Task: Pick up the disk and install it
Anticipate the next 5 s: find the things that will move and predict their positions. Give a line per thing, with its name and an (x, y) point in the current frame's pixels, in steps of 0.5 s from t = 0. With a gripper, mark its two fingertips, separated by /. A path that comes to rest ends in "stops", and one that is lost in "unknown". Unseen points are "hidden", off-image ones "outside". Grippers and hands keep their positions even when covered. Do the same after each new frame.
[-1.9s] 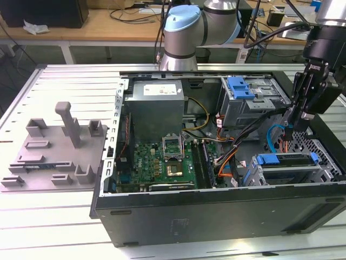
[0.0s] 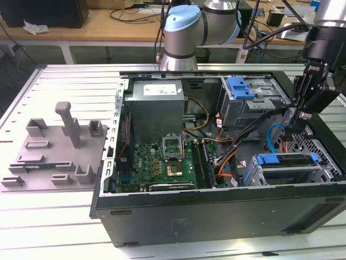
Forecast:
black SATA power connector with red and orange wires: (288, 135) (288, 135) (287, 135) (287, 135) (288, 136) (290, 138) (292, 140) stops
gripper: (297, 128)/(299, 129) (297, 128)/(299, 129) (295, 127)/(296, 128) (294, 126)/(296, 127) (295, 127)/(296, 128) (297, 128)/(298, 129) (301, 133)/(302, 135) (302, 141)/(303, 143) stops

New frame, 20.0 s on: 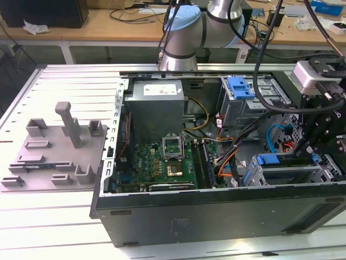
gripper: (301, 152)/(303, 156) (301, 153)/(303, 156) (301, 153)/(303, 156) (301, 153)/(302, 156) (300, 147)/(306, 159) (303, 142)/(310, 154) (303, 136)/(309, 148) (303, 136)/(309, 147) (302, 136)/(309, 147) (302, 136)/(309, 147) (301, 133)/(308, 144)

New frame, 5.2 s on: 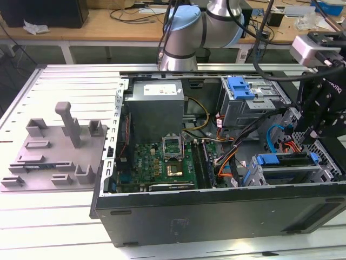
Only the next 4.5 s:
gripper: (300, 131)/(307, 142) (302, 132)/(310, 143) (302, 130)/(309, 139) (302, 128)/(310, 137) (301, 126)/(310, 134) (300, 124)/(308, 131) (300, 125)/(309, 131) (296, 124)/(305, 130) (293, 124)/(301, 130) (291, 124)/(300, 130)

